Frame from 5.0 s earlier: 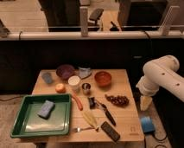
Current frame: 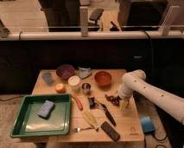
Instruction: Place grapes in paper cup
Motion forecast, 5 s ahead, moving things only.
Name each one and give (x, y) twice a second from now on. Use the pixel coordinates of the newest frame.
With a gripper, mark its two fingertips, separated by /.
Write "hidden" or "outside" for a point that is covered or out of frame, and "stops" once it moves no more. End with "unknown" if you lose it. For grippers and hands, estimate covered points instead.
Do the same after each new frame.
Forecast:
bunch of dark red grapes: (118, 100) (117, 98) (116, 96) (115, 94) (114, 92) (112, 90) (111, 88) (110, 85) (109, 83) (108, 81) (107, 79)
robot's right gripper: (120, 109)/(114, 92) (120, 108)/(114, 92) (119, 105)/(115, 95) (116, 101)/(116, 100) (116, 101)/(116, 99) (116, 97)/(115, 96) (114, 93)/(114, 92) (111, 88)/(111, 87) (109, 85)/(109, 83) (107, 81)/(106, 80) (104, 79)/(103, 77)

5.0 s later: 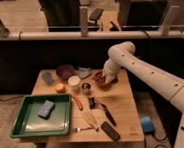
bunch of dark red grapes: (107, 79) (103, 78) (100, 77) (97, 76) (94, 76) (91, 75) (87, 74) (84, 73) (81, 72) (78, 72) (74, 71)
robot's right gripper: (104, 79)/(103, 77) (101, 76)/(100, 75) (97, 74)/(96, 73) (92, 72)/(91, 71) (86, 71)/(85, 70) (82, 71)/(81, 69) (79, 70)/(78, 69) (77, 70)/(76, 69) (75, 70)/(74, 69) (74, 70)/(73, 69) (73, 70)/(72, 69)

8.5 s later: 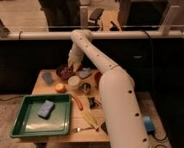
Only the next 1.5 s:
bunch of dark red grapes: (72, 70) (70, 74) (70, 77) (71, 77)
robot's right gripper: (73, 71)/(67, 67) (69, 73)/(68, 72) (69, 76)/(68, 75) (75, 79)/(65, 73)

